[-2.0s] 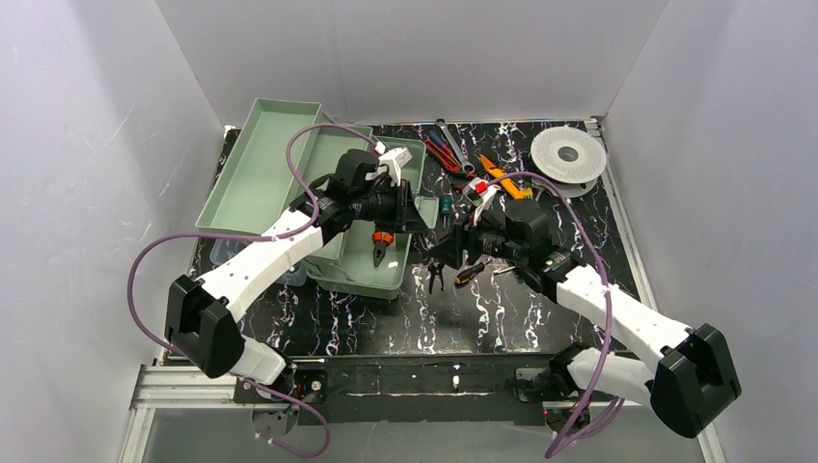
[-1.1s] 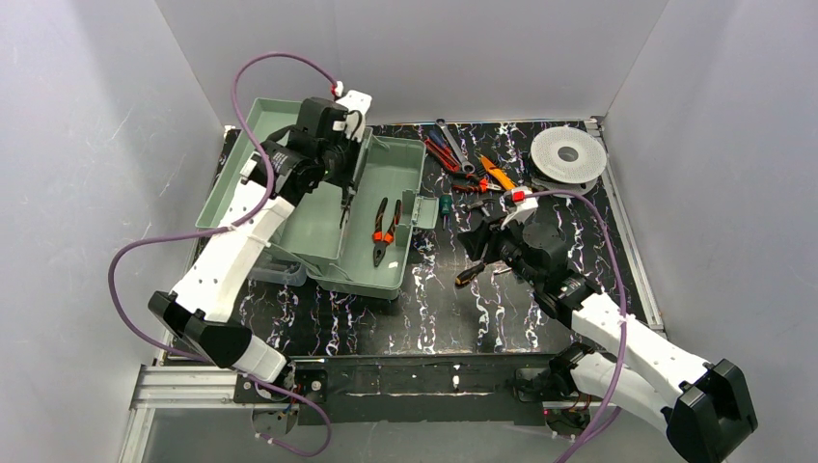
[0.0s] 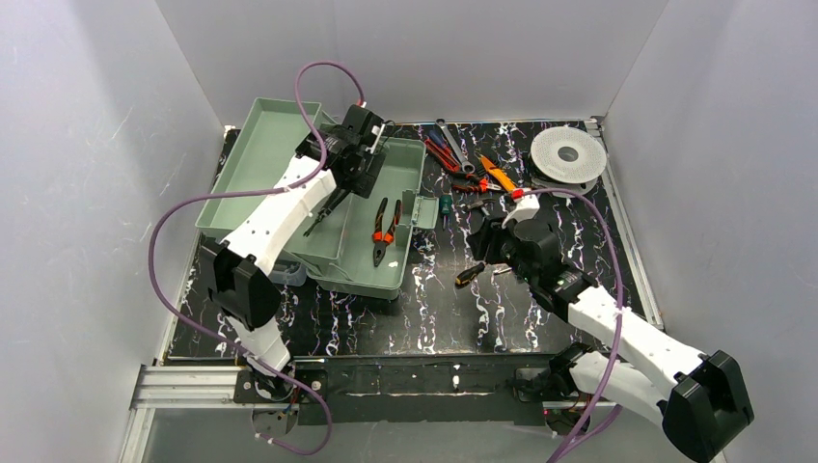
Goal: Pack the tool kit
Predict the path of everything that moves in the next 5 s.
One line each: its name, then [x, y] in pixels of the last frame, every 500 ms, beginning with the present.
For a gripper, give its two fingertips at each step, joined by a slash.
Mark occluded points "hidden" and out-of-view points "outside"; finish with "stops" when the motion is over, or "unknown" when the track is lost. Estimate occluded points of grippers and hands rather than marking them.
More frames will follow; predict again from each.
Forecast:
black and orange screwdriver: [477, 269] [477, 269] [477, 269] [477, 269] [477, 269] [477, 269] [477, 269] [477, 269] [477, 269] [474, 270] [472, 248]
robot's left gripper: [330, 176]/[357, 188] [342, 179]/[379, 194] [343, 197]/[378, 215] [340, 207]/[371, 218] [383, 206]/[390, 208] [359, 204]/[366, 200] [345, 200]/[355, 196] [348, 194]/[364, 193] [355, 218]/[372, 223] stops
robot's right gripper: [468, 236]/[485, 235] [489, 247]/[520, 258] [497, 262]/[527, 280] [494, 261]/[523, 280] [494, 259]/[521, 279] [493, 254]/[521, 273] [490, 259]/[518, 277] [483, 257]/[508, 274] [470, 261]/[489, 276] [473, 270]/[477, 274] [477, 234]/[482, 236]

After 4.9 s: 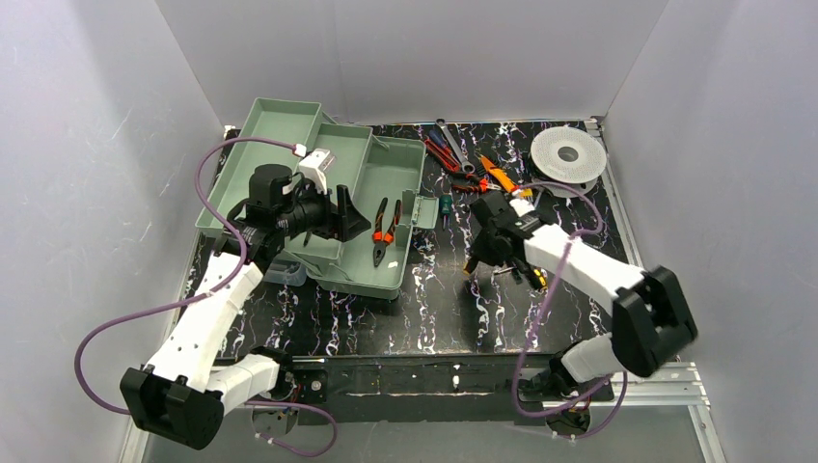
black and orange screwdriver: [477, 257] [462, 227] [415, 209] [383, 204] [373, 206] hidden hidden hidden hidden hidden hidden
black-handled claw hammer: [493, 228] [493, 228] [499, 237] [501, 240] [501, 240] [501, 240] [501, 240] [501, 240] [499, 238] [478, 230] [460, 226]
robot's left gripper: [353, 217]/[371, 224] [350, 216]/[370, 224] [325, 208]/[358, 218] [301, 208]/[339, 212] [305, 211]/[342, 216] [314, 211]/[349, 217] [325, 214]/[357, 221] stops
robot's right gripper: [475, 253]/[480, 257] [459, 229]/[464, 230] [407, 209]/[411, 209] [371, 204]/[376, 205] [360, 203]/[381, 207] [419, 203]/[444, 202] [491, 249]/[522, 254] [496, 253]/[523, 255] [498, 258]/[506, 258] [486, 231]/[494, 232] [456, 219]/[463, 219]

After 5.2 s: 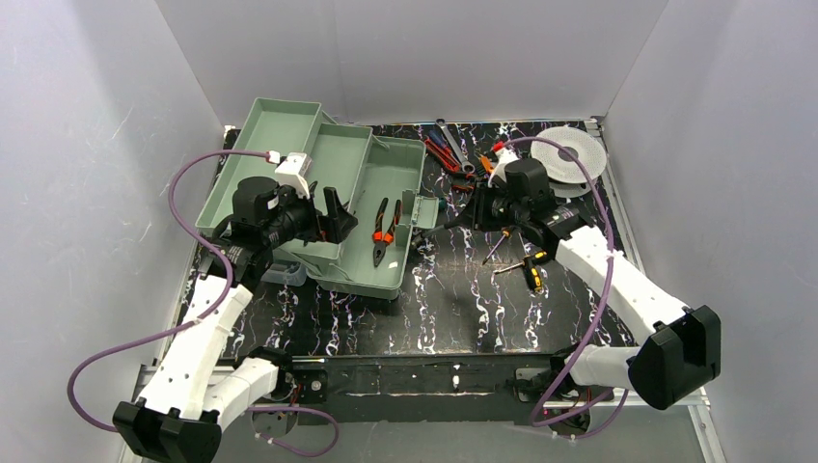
black-handled claw hammer: [455, 225] [457, 208] [445, 185] [415, 168] [392, 182] [374, 208] [369, 226] stops
green-handled screwdriver: [442, 206] [442, 206] [442, 206] [442, 206] [442, 206] hidden [442, 206] [442, 206] [442, 206] [450, 211] [468, 187]
robot's right gripper: [456, 218]/[463, 218] [476, 195]/[484, 195] [462, 171]/[470, 171] [415, 156]/[423, 156] [386, 172]/[393, 172] [360, 207]/[382, 202] [429, 172]/[459, 176] [455, 188]/[475, 208] [433, 189]/[448, 208] [436, 197]/[443, 206] [468, 194]/[477, 202]

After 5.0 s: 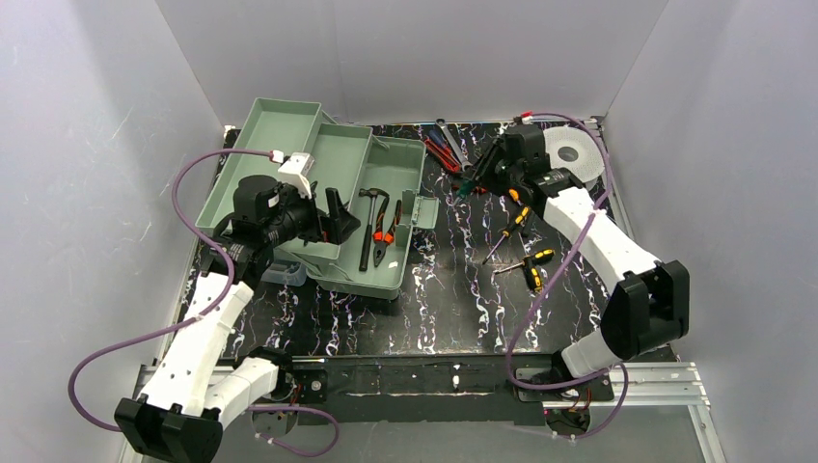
green-handled screwdriver: [469, 185] [391, 212] [364, 214] [356, 210] [345, 201] [334, 192] stops
robot's left gripper: [329, 213]/[360, 222] [355, 214]/[378, 224] [366, 218]/[372, 221] [351, 212]/[357, 213] [340, 183]/[348, 184] [324, 187]/[351, 191] [311, 175]/[349, 182] [317, 198]/[352, 211] [338, 212]/[367, 228] [347, 216]/[374, 232] [345, 215]/[372, 231]
robot's right gripper: [465, 174]/[475, 180] [380, 200]/[388, 201] [357, 204]/[364, 205] [382, 199]/[402, 201] [475, 201]/[506, 204] [484, 214]/[517, 218] [485, 216]/[518, 220] [490, 217]/[524, 221] [507, 219]/[542, 228] [511, 221]/[541, 234] [503, 224]/[529, 235]

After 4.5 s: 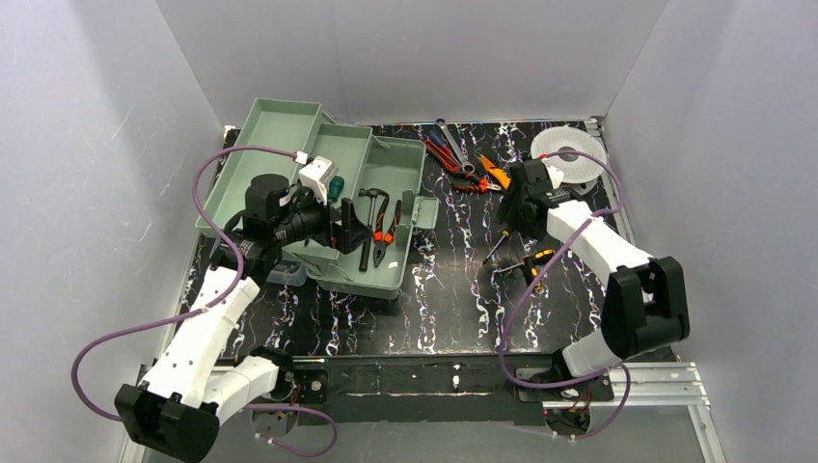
yellow and black screwdriver: [529, 266] [529, 266] [525, 264] [508, 253] [485, 234] [465, 217] [449, 205] hidden hidden hidden [248, 173]
robot's left gripper: [346, 215]/[373, 232] [344, 214]/[372, 231] [345, 215]/[372, 231] [352, 222]/[379, 233] [418, 248]/[437, 257] [447, 244]/[459, 251] [423, 230]/[429, 233] [261, 184]/[269, 185] [237, 188]/[275, 194] [291, 190]/[329, 197] [325, 205]/[356, 216]
robot's right gripper: [502, 220]/[528, 232] [511, 246]/[537, 253] [524, 259]/[530, 260] [504, 239]/[504, 239] [462, 203]/[462, 203] [451, 210]/[451, 211] [450, 207]/[463, 215] [466, 213]/[486, 218] [497, 233]/[527, 243] [534, 240]/[563, 256] [535, 251]/[553, 271]

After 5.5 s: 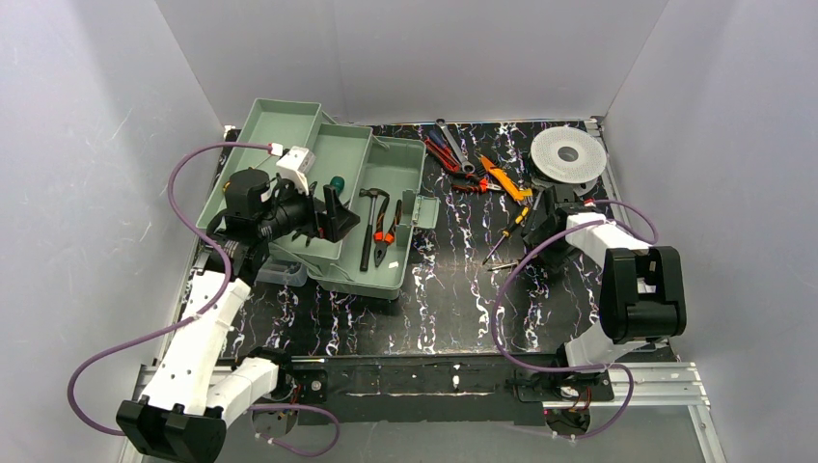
yellow and black screwdriver: [521, 261] [523, 261] [511, 239] [502, 232] [498, 229] [477, 229] [452, 229] hidden hidden hidden hidden
robot's left gripper: [331, 205]/[360, 218] [336, 207]/[364, 220] [400, 234]/[424, 249] [465, 246]/[486, 260] [486, 243]/[498, 253] [488, 250]/[489, 251] [377, 194]/[380, 195] [279, 161]/[283, 162] [265, 170]/[268, 171] [258, 160]/[299, 167] [290, 168]/[330, 175]
robot's right gripper: [530, 251]/[546, 270] [543, 250]/[545, 252] [516, 222]/[520, 224] [498, 222]/[501, 223] [493, 228]/[495, 228] [490, 227]/[499, 228] [498, 225]/[517, 230] [491, 231]/[513, 238] [491, 233]/[514, 239] [491, 234]/[514, 240] [482, 230]/[508, 234]

